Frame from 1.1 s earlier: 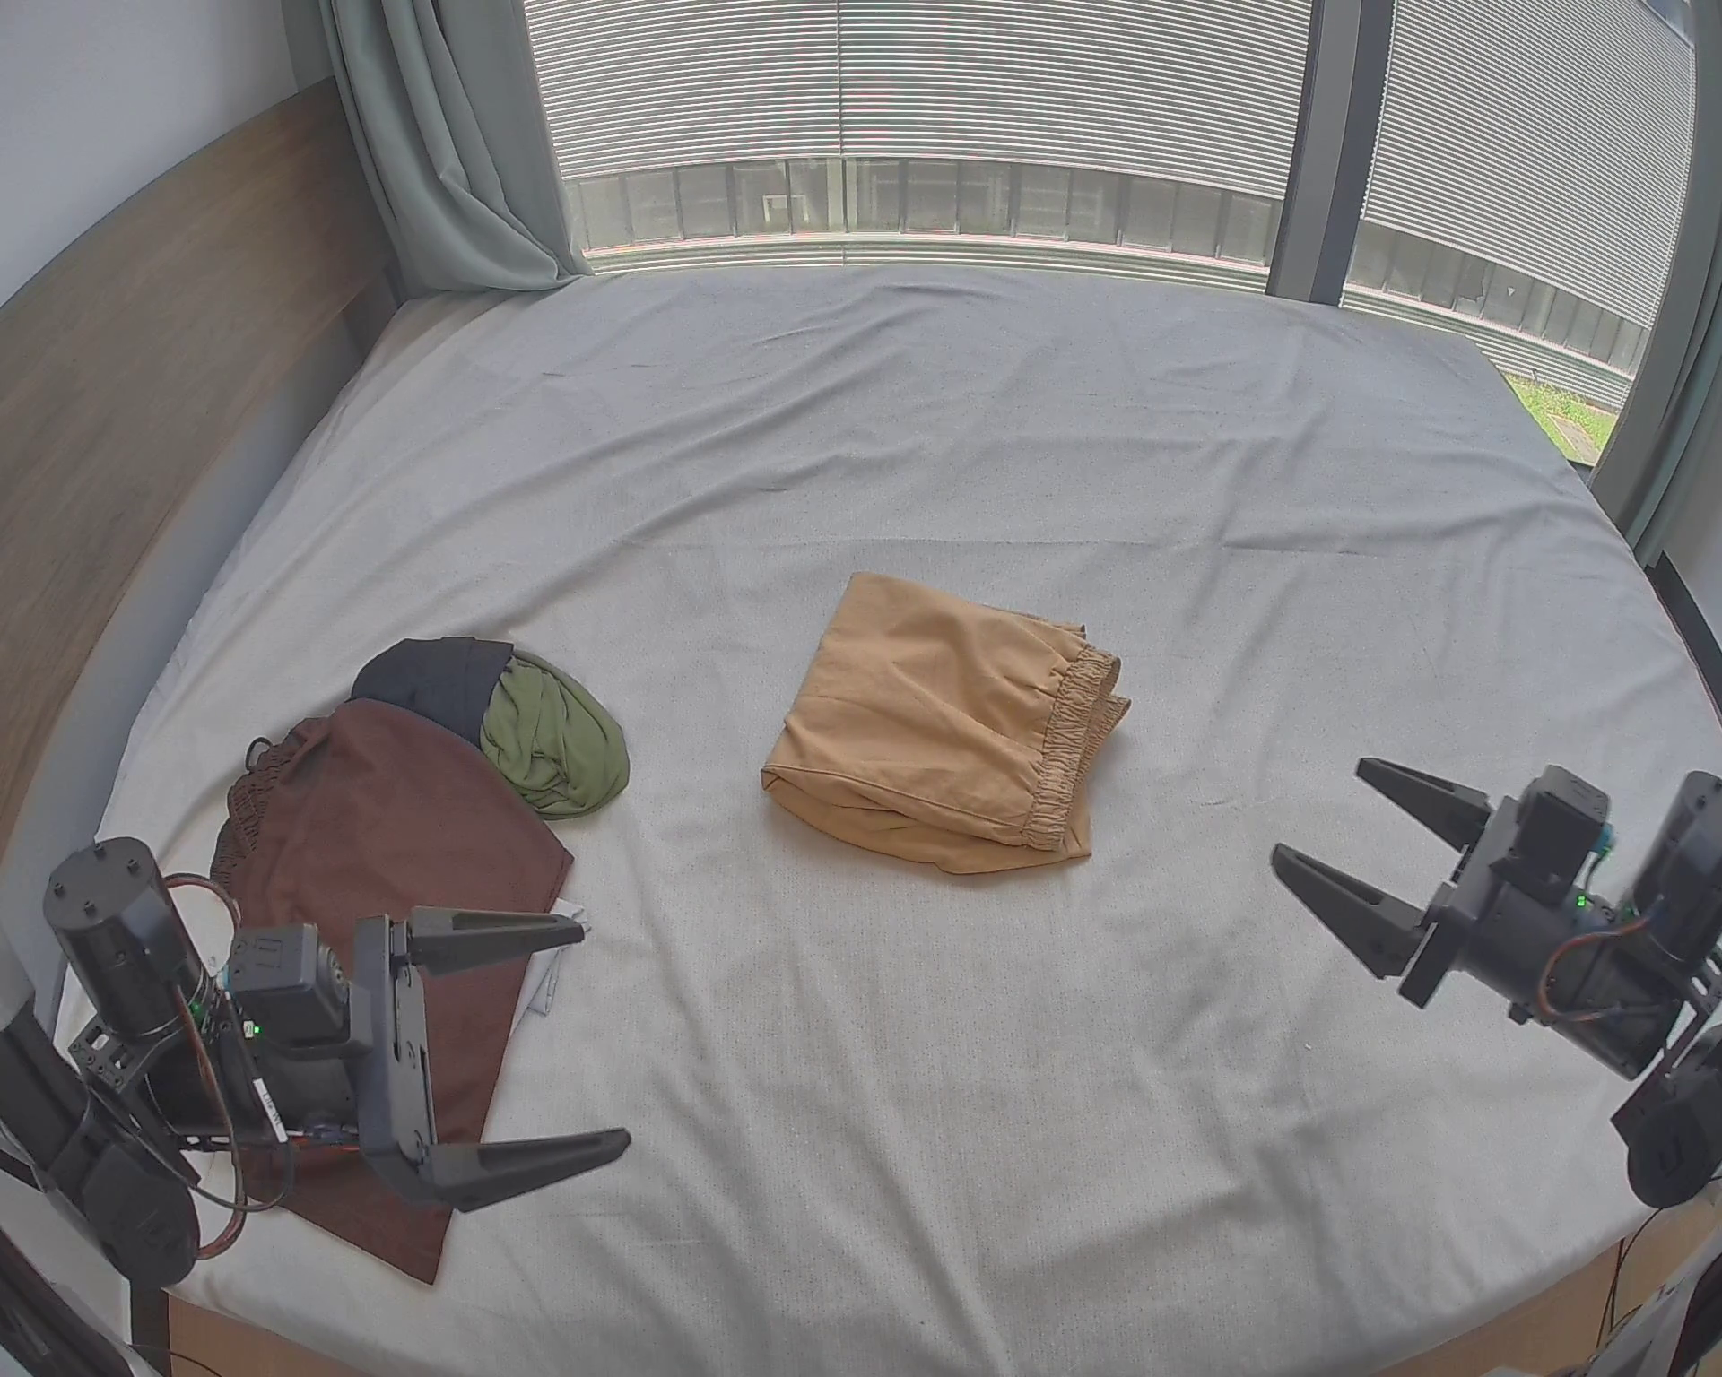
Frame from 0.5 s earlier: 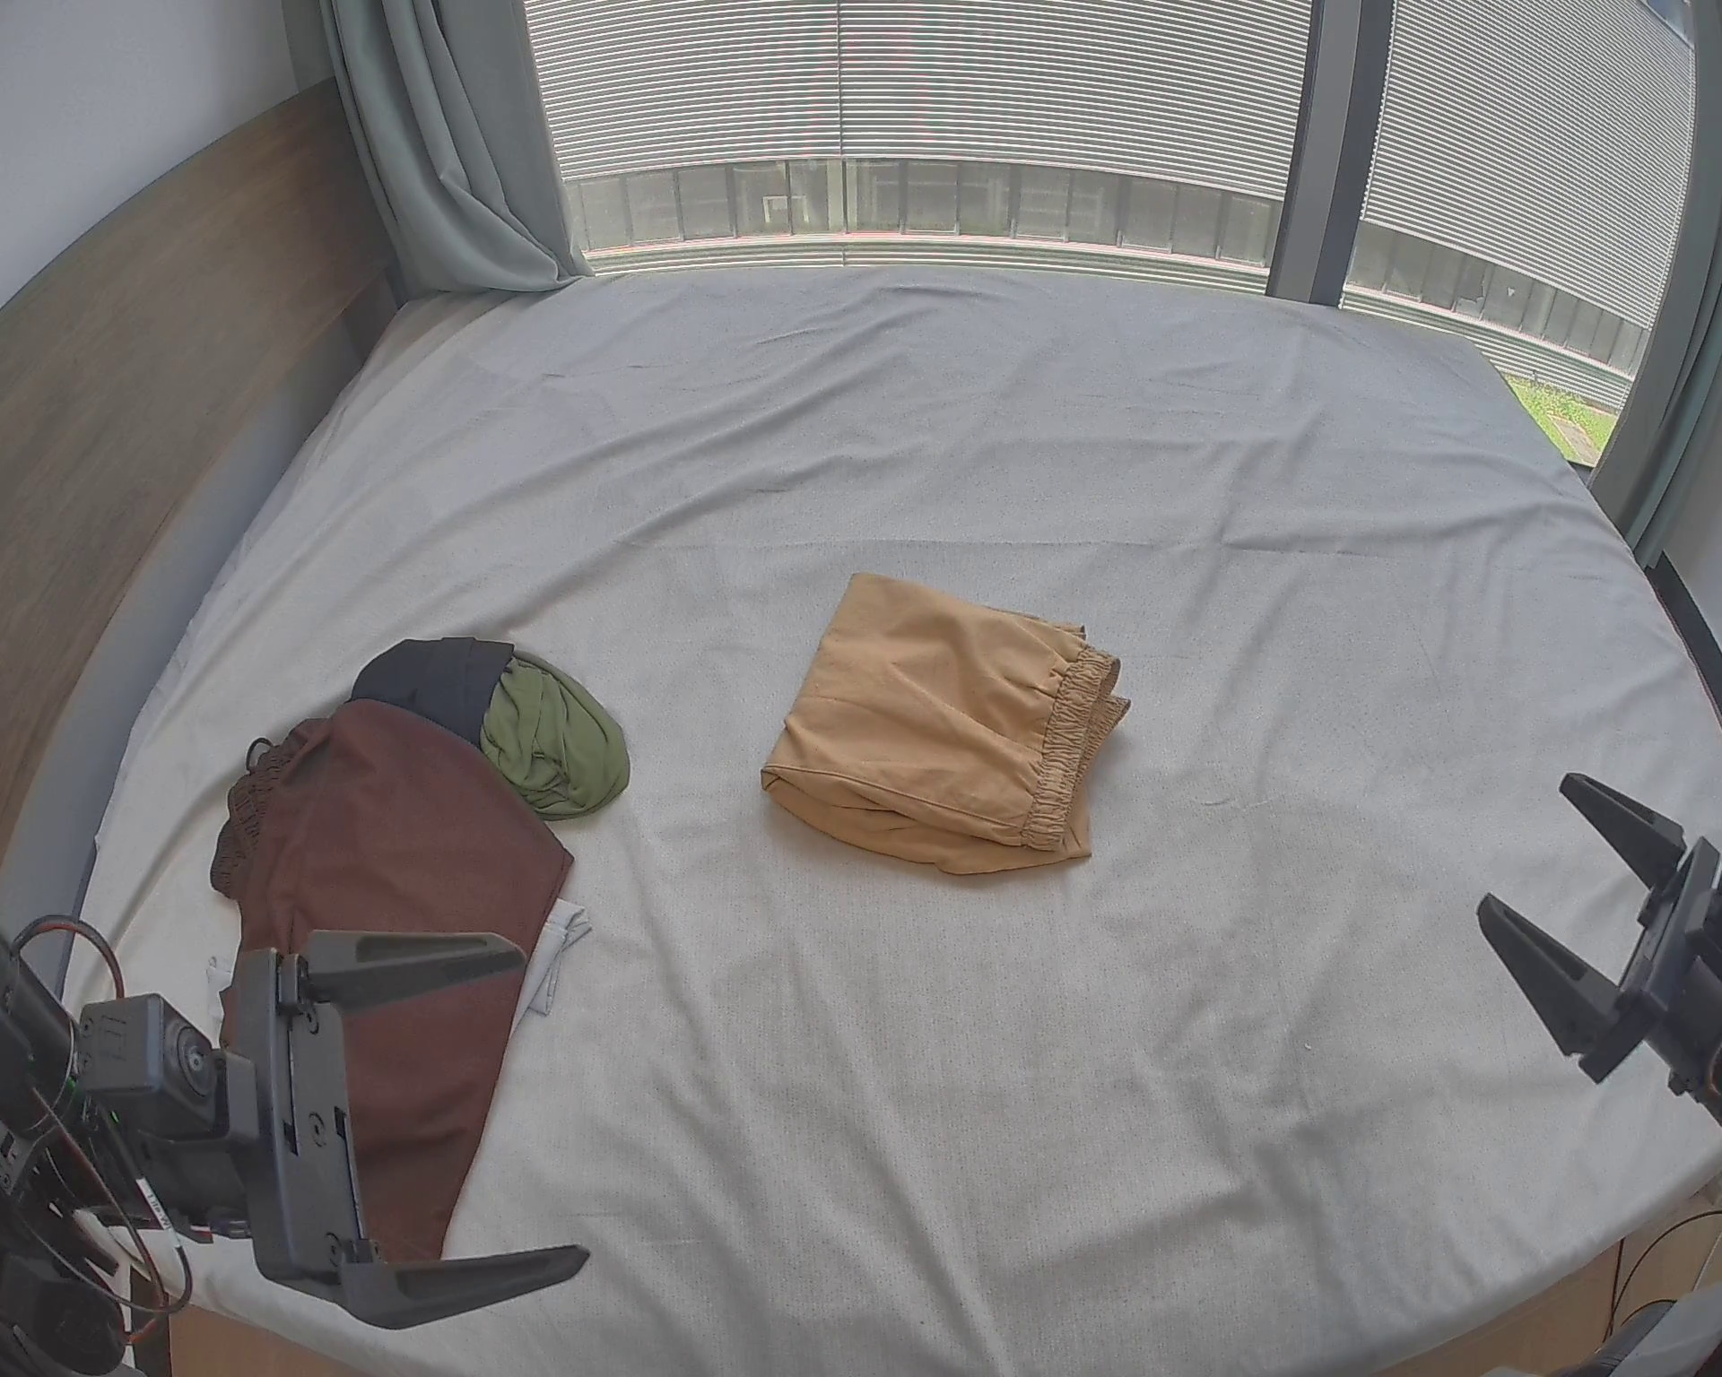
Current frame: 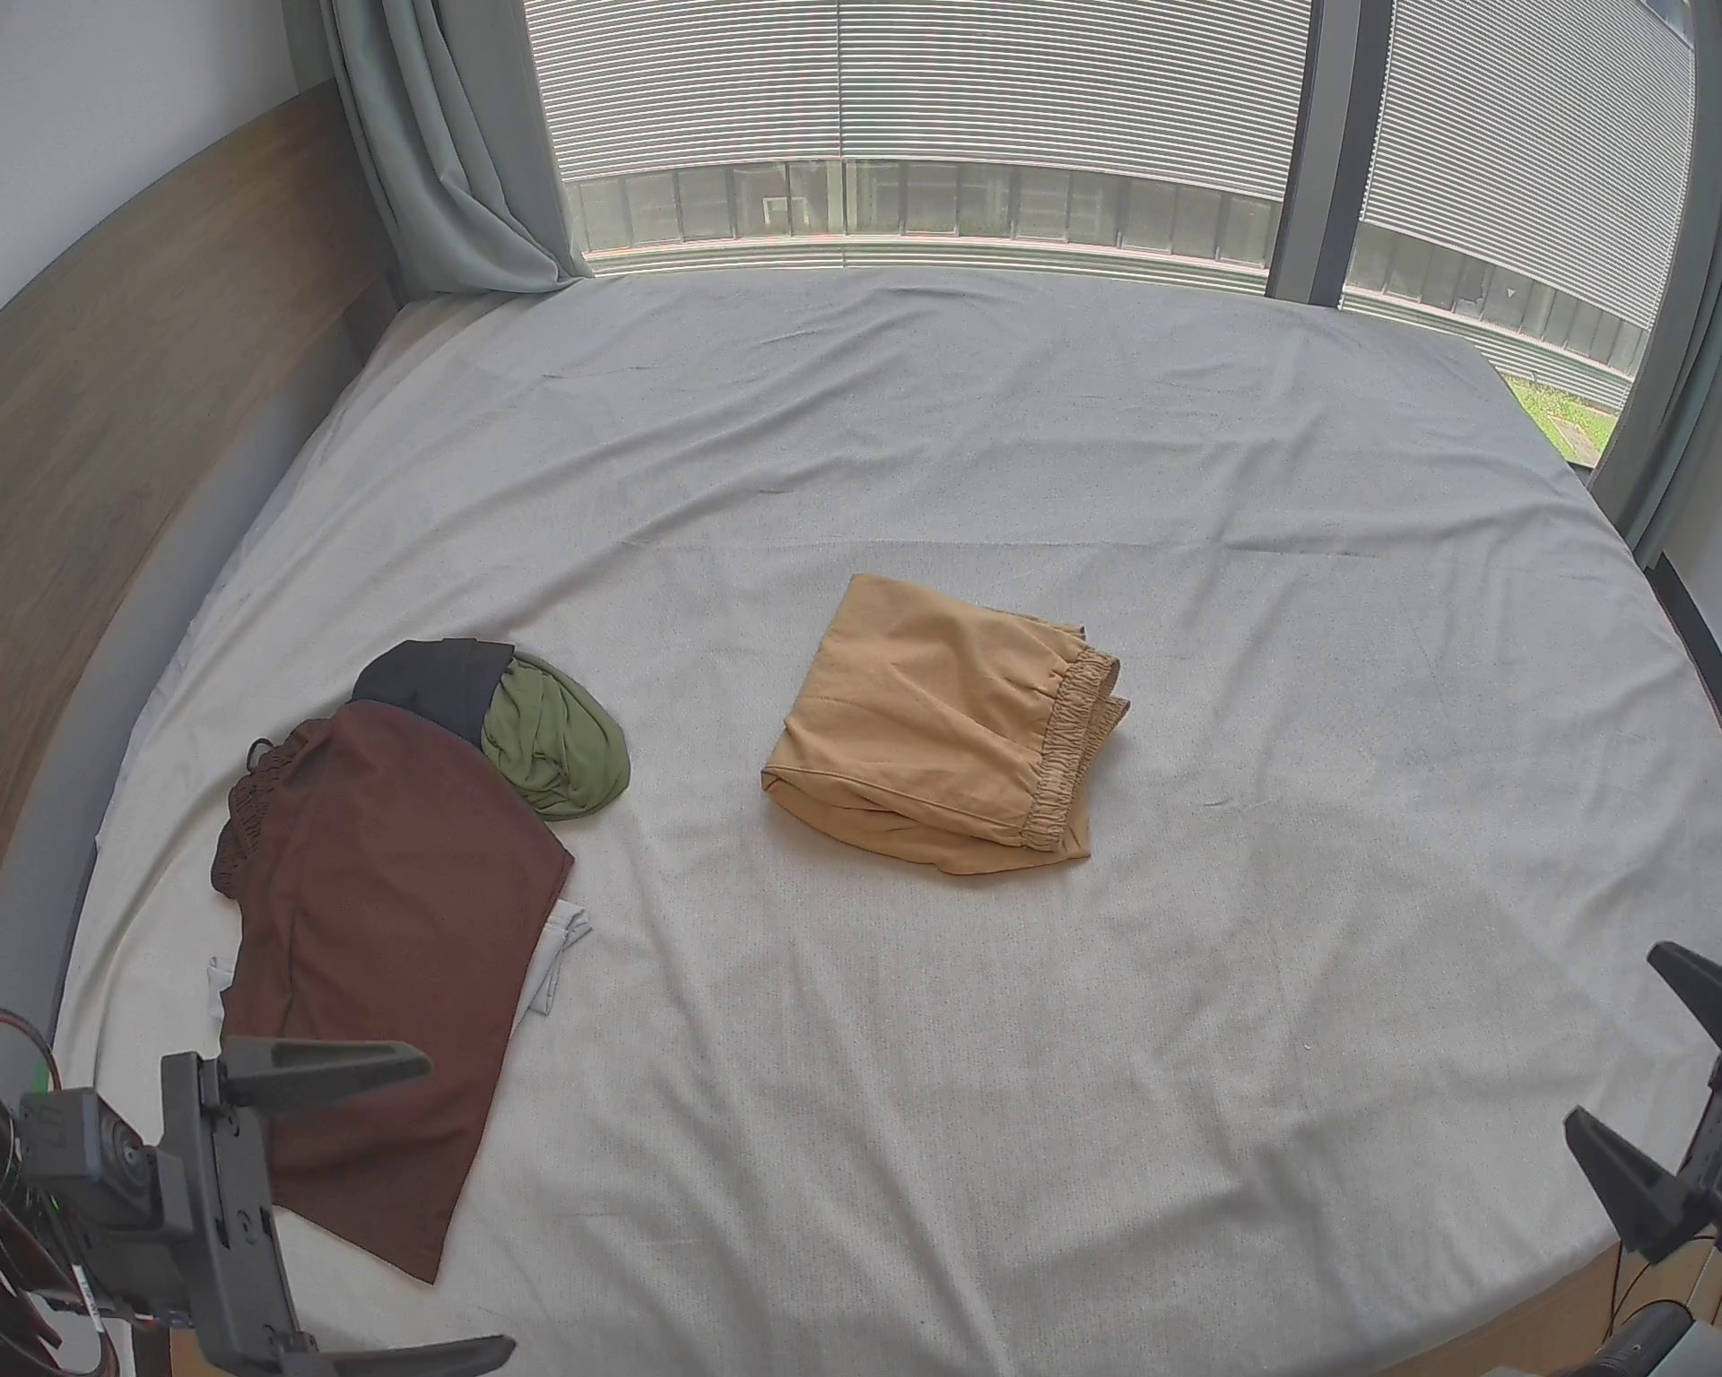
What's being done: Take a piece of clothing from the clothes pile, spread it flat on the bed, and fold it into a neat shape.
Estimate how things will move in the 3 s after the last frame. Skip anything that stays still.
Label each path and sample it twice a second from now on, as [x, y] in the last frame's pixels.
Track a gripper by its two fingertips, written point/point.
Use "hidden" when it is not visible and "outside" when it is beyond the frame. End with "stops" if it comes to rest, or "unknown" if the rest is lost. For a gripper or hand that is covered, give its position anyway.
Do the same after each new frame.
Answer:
robot's left gripper: [419, 1069]/[498, 1338] [294, 1182]/outside [236, 1238]/outside [205, 1219]/outside [128, 1159]/[271, 1300] [70, 1150]/[192, 1215] [78, 1154]/[201, 1223]
robot's right gripper: [1574, 1109]/[1655, 951] [1664, 1164]/outside [1676, 1108]/outside [1627, 1152]/[1720, 1068] [1630, 1148]/outside [1663, 1111]/outside [1625, 1149]/[1715, 1088]

